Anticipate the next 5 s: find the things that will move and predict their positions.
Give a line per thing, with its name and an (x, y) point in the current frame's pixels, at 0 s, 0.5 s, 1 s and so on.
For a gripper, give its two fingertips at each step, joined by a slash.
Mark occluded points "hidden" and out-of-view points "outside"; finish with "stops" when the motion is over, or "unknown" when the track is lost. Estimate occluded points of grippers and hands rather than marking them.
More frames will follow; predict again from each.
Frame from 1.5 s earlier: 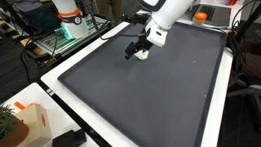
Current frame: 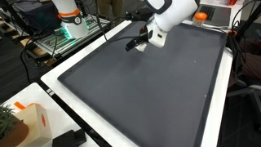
white dough lump: (141, 47) hidden hidden hidden (142, 53) (141, 53) (138, 52) (139, 48) (136, 48) (136, 50) (135, 50)
gripper: (127, 50)/(137, 45) (129, 55)/(139, 49) (133, 52)/(144, 44) (136, 49)/(148, 40) (132, 57)/(142, 50) (127, 59)/(136, 53) (127, 60)/(135, 54) (133, 58)/(139, 50) (133, 58)/(143, 49) (135, 55)/(145, 43) (138, 45)/(148, 35)

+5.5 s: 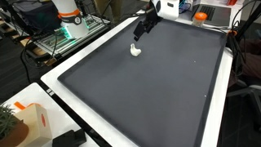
gripper: (136, 40)/(146, 33) (136, 40)/(146, 33) (139, 48)/(149, 42) (136, 52)/(147, 47) (136, 49)/(147, 45) (136, 53)/(147, 49) (137, 54)/(147, 50) (133, 51)/(144, 46) (133, 49)/(145, 45) (131, 47)/(143, 42) (129, 46)/(142, 41)

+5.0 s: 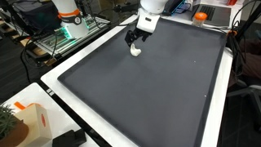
gripper: (129, 46)/(142, 41) (125, 41)/(138, 35) (124, 41)/(137, 35) (119, 42)/(132, 37) (120, 42)/(132, 35) (122, 42)/(135, 35) (126, 42)/(137, 35) (128, 46)/(139, 38) (128, 42)/(138, 34) (131, 38)/(138, 29) (125, 43)/(131, 34)

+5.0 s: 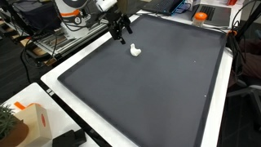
gripper: (125, 43)/(131, 34) (123, 47)/(128, 36) (126, 45)/(130, 34) (125, 47)/(129, 36) (126, 51)/(131, 39) (126, 52)/(132, 40) (132, 47)/(136, 34) (134, 46)/(137, 33) (133, 39)/(137, 26) (128, 43)/(136, 35) (122, 48)/(131, 41)

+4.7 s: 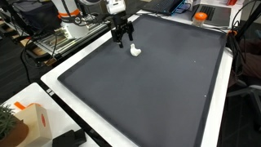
gripper: (123, 48)/(131, 41) (127, 46)/(134, 38) (140, 35)/(145, 27) (139, 31)/(147, 24) (130, 15)/(144, 15) (116, 16)/(132, 22) (118, 22)/(134, 26) (113, 38)/(128, 38) (115, 46)/(129, 44) (119, 50)/(132, 47) (125, 53)/(138, 49)

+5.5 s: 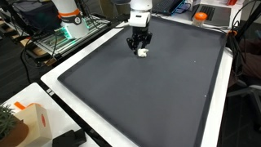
white dough lump: (142, 53) (143, 54) (144, 55) (145, 55) (145, 54) (147, 52) (148, 53) (146, 55) (142, 53) (142, 50) (144, 49)
gripper: (135, 54)/(143, 51) (141, 54)/(143, 53) (142, 55)/(143, 54) (139, 56)/(145, 54) (131, 56)/(144, 55) (133, 55)/(146, 53) (135, 57)/(148, 54) (131, 58)/(147, 55) (126, 55)/(141, 54) (130, 52)/(143, 51) (132, 53)/(144, 51)

